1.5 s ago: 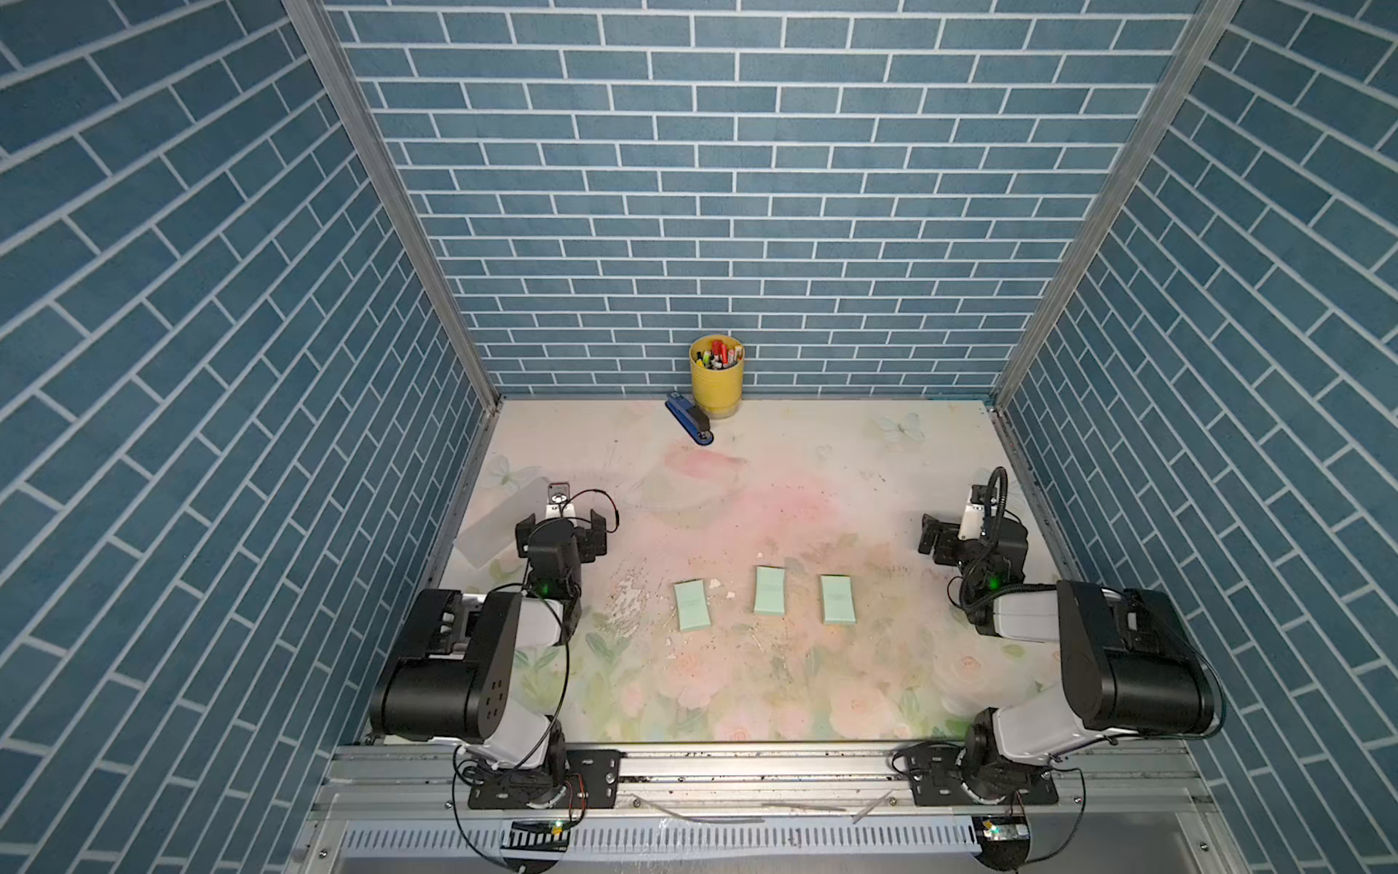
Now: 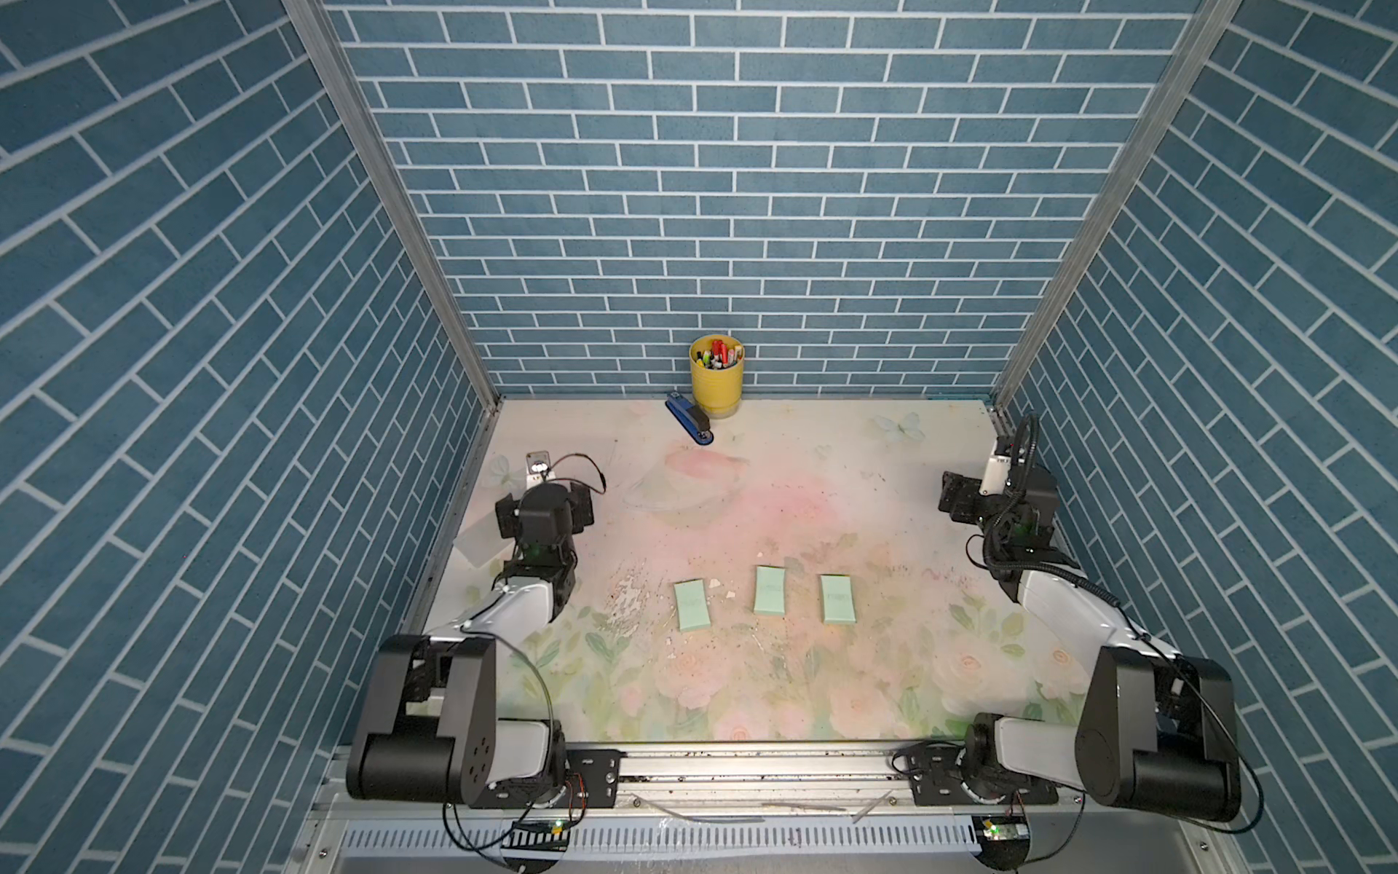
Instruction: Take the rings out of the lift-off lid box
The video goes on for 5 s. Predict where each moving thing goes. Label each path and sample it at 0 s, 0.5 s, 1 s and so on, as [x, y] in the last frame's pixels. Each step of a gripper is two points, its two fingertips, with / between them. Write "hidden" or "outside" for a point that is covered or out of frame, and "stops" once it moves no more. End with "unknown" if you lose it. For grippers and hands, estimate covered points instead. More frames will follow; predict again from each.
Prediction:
mint green box lid: [837, 599] [837, 599] [837, 599] [837, 599] [837, 599] [837, 599] [834, 597] [834, 597] [834, 597] [833, 571] [807, 518]
tan box base with black insert: hidden hidden hidden hidden hidden hidden hidden hidden hidden [828, 562] [799, 518]
robot's left gripper: [514, 493]/[570, 483] [530, 485]/[583, 474] [604, 505]/[655, 508] [606, 501]/[658, 507] [606, 499]/[657, 506] [606, 499]/[658, 507] [609, 501]/[660, 509] [610, 502]/[661, 510] [609, 502]/[660, 511] [634, 509]/[683, 519] [723, 510]/[748, 515]
robot's right gripper: [946, 475]/[990, 482] [872, 503]/[914, 500] [838, 595]/[882, 588] [824, 609]/[869, 601] [817, 593]/[859, 589] [818, 587]/[850, 585] [819, 583]/[844, 581] [818, 583]/[844, 581] [817, 583]/[843, 580] [819, 566]/[844, 566] [797, 492]/[811, 502]

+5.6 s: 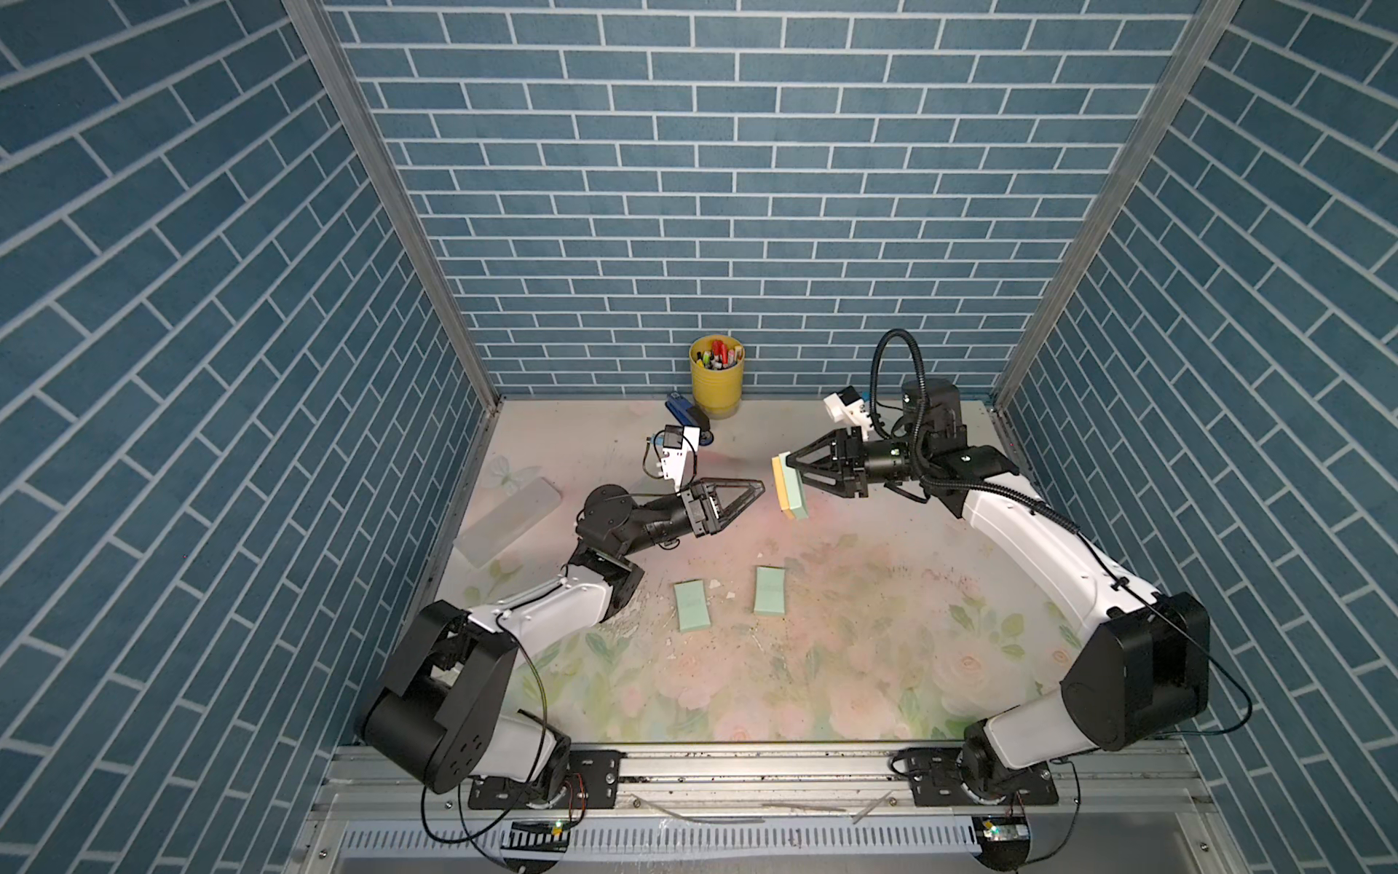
mint green box lid: [791, 483] [788, 476] [784, 475] [782, 475] [784, 478] [789, 481] [793, 480] [797, 479] [819, 473] [843, 483] [866, 542]
tan box base with black insert: [782, 483] [779, 478] [774, 477] [772, 477] [774, 481] [777, 483] [780, 483] [780, 483] [779, 483] [792, 503] [846, 577]
robot's right gripper: [789, 460]/[794, 473] [784, 456]/[788, 469] [777, 456]/[780, 468] [776, 455]/[779, 466] [779, 459]/[783, 470] [782, 463]/[787, 473] [792, 461]/[797, 471] [793, 459]/[798, 469] [797, 447]/[803, 457] [839, 469]/[854, 479] [861, 552]/[883, 559]

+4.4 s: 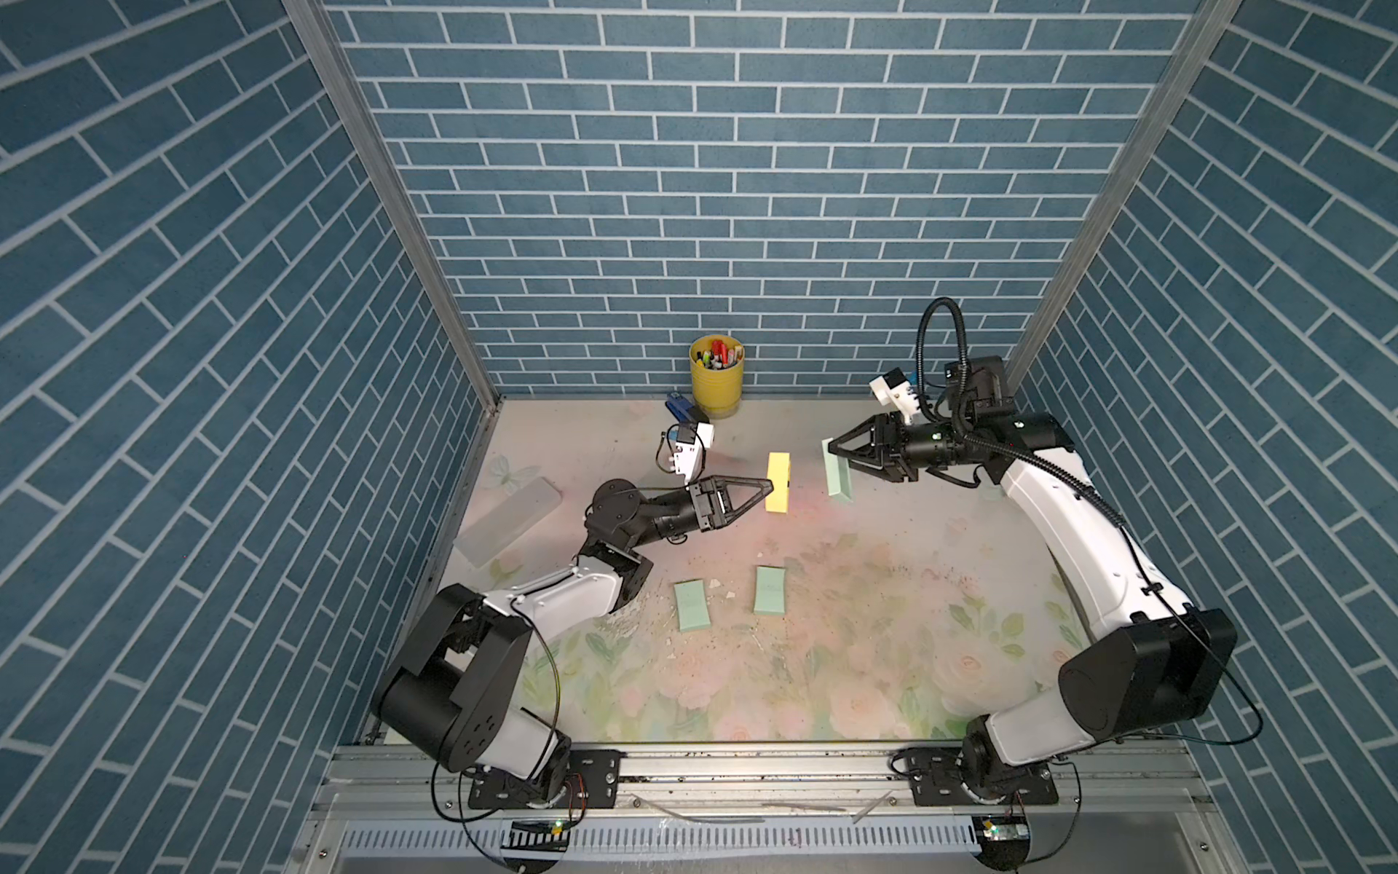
mint green box lid: [837, 468] [859, 527] [882, 586] stops
tan box base with black insert: [778, 483] [831, 557] [885, 631] [896, 636] [896, 636] [896, 636] [889, 634] [853, 610] [803, 549] stops
robot's left gripper: [770, 486]/[770, 485] [763, 480]/[764, 479] [755, 489]/[760, 486] [728, 511]/[743, 511] [729, 526]/[748, 527] [729, 528]/[748, 530] [729, 529]/[748, 530] [730, 530]/[749, 531] [766, 535]/[783, 533] [787, 544]/[803, 543] [798, 536]/[809, 532]
robot's right gripper: [830, 450]/[841, 461] [856, 545]/[878, 553] [867, 570]/[894, 575] [870, 568]/[905, 573] [867, 603]/[911, 606] [874, 634]/[916, 637] [879, 640]/[903, 643] [835, 619]/[852, 625] [792, 550]/[796, 557] stops

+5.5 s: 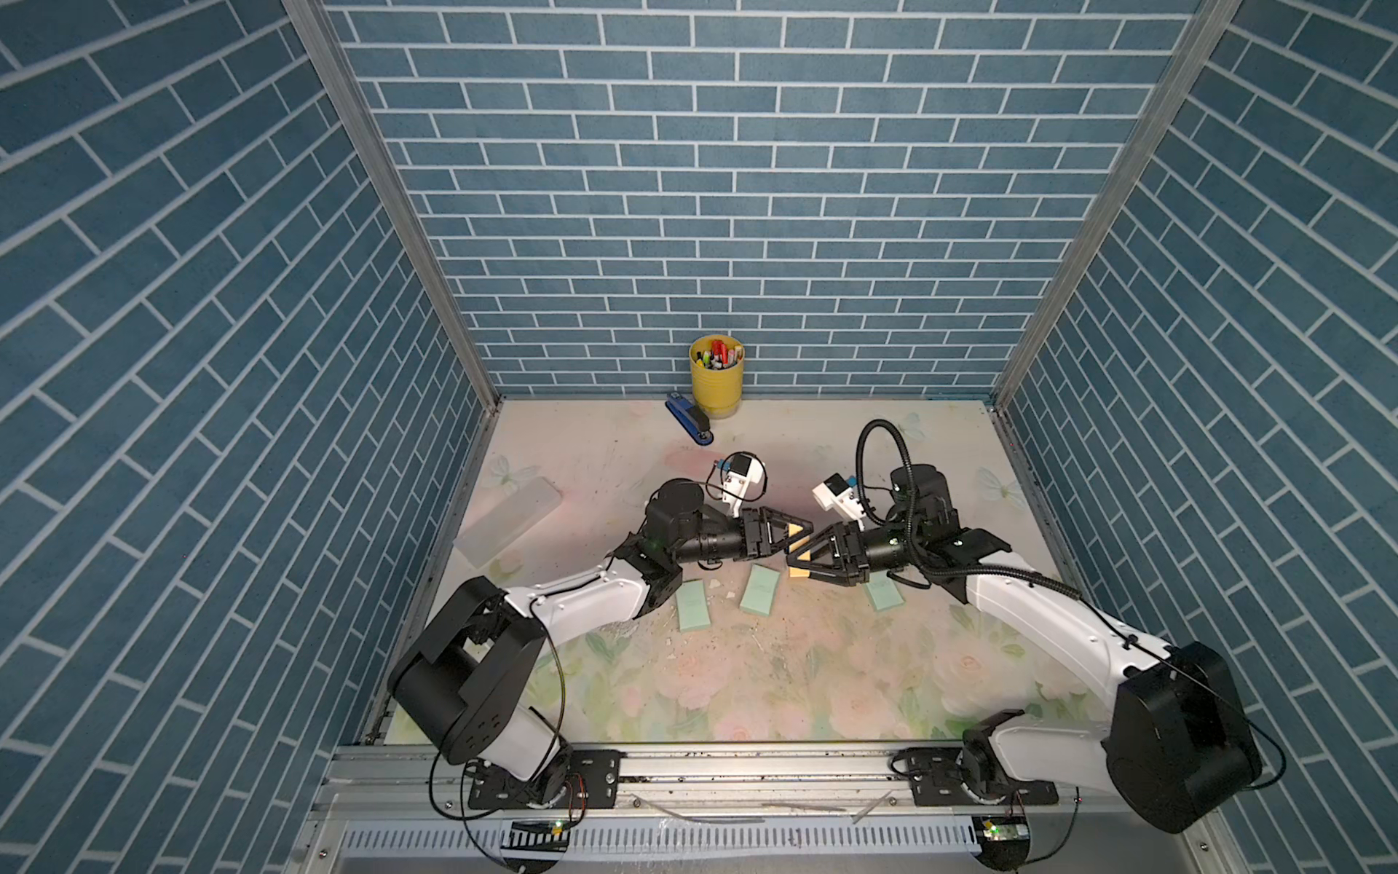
tan box base with black insert: [800, 551] [802, 579] [806, 600] [811, 610] [814, 613] [814, 612] [813, 613] [809, 616] stops
robot's left gripper: [802, 531]/[812, 528] [789, 531]/[810, 529] [799, 586]/[825, 590] [801, 591]/[828, 596] [788, 588]/[820, 595] [785, 613]/[810, 616] [790, 617]/[808, 618] [786, 624]/[799, 624] [781, 621]/[792, 622] stops
robot's right gripper: [789, 559]/[795, 569] [851, 544]/[867, 551] [880, 563]/[909, 572] [883, 571]/[913, 580] [883, 575]/[909, 583] [840, 603]/[860, 602] [817, 611]/[839, 603] [805, 598]/[818, 592] [801, 606]/[811, 600] [797, 606]/[806, 601] [796, 616]/[804, 611]

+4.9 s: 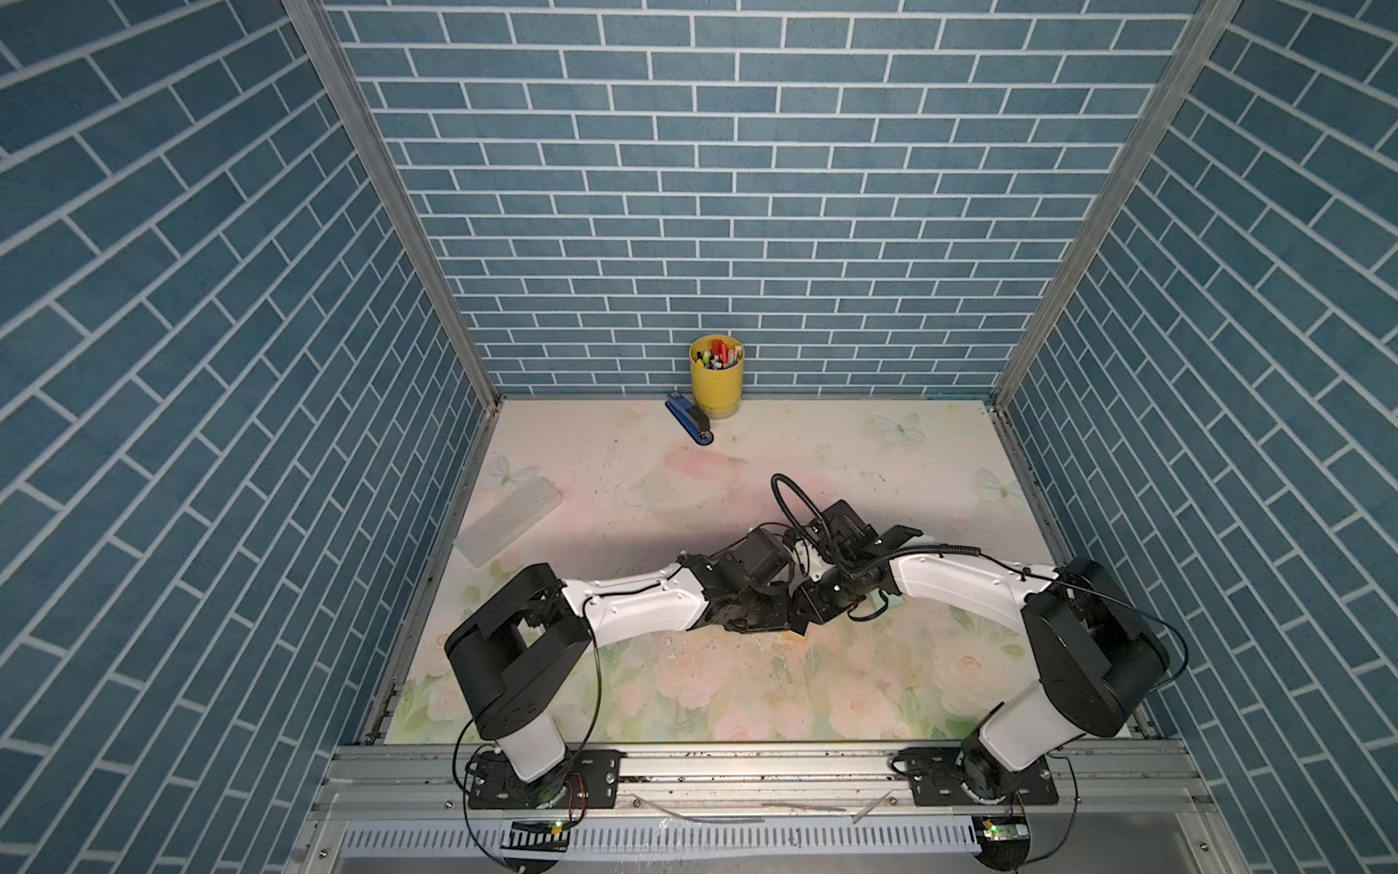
robot's right gripper: [795, 616]/[804, 611] [795, 617]/[803, 612] [801, 615]/[803, 613] [800, 614]/[803, 612] [805, 607]/[808, 605] [805, 609]/[807, 608] [807, 599]/[809, 599] [812, 587]/[814, 587] [810, 538]/[813, 539] stops

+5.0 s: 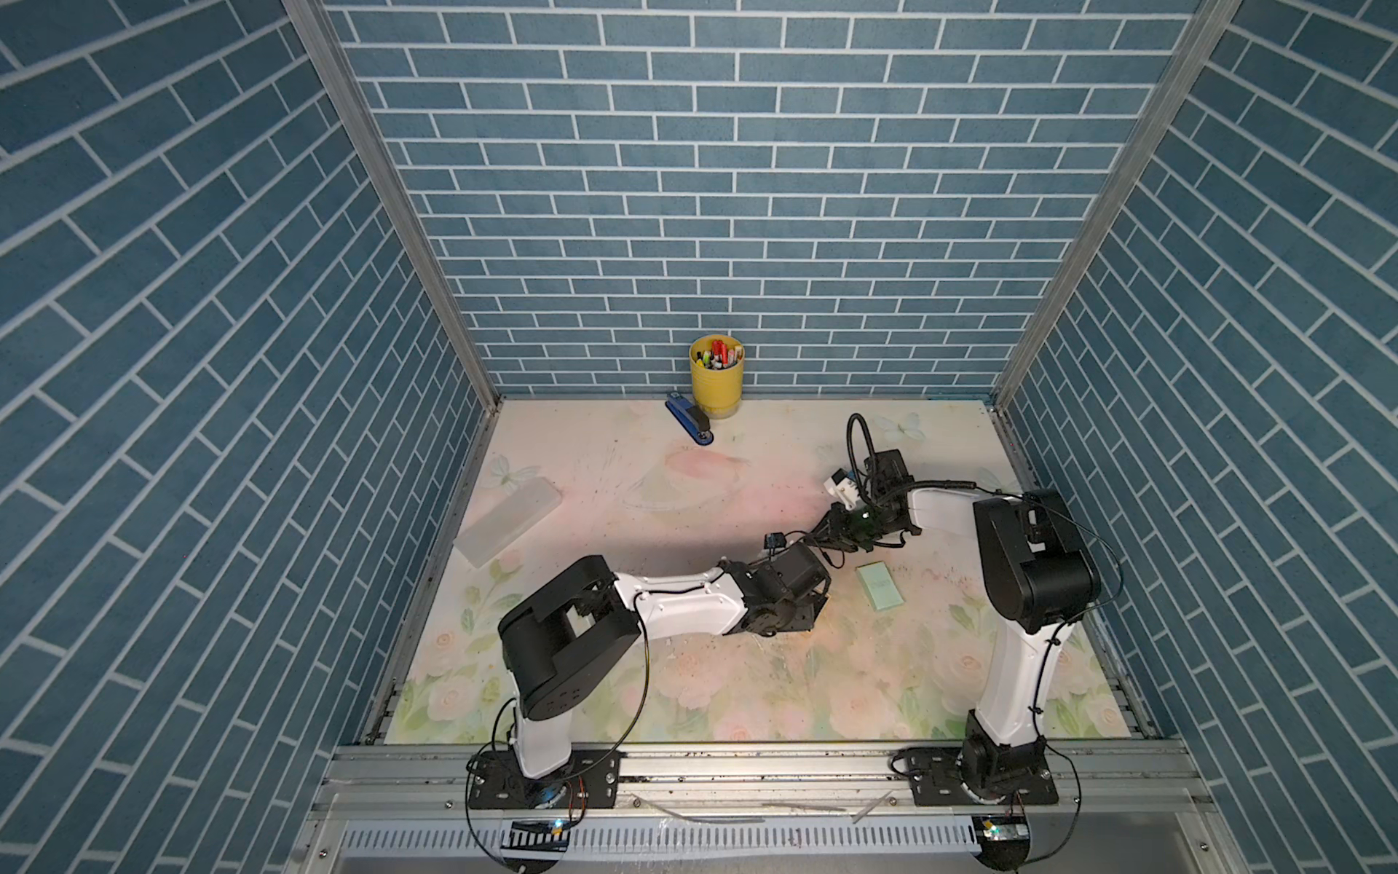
robot's right gripper: [808, 540]/[813, 543] [817, 537]/[827, 540] [808, 602]/[818, 600] [814, 603]/[822, 601] [811, 600]/[820, 598] [812, 596]/[821, 593] [813, 600]/[821, 598] [817, 595]/[820, 594] [820, 596]/[822, 596] [824, 585]/[826, 585] [832, 553]/[834, 554]

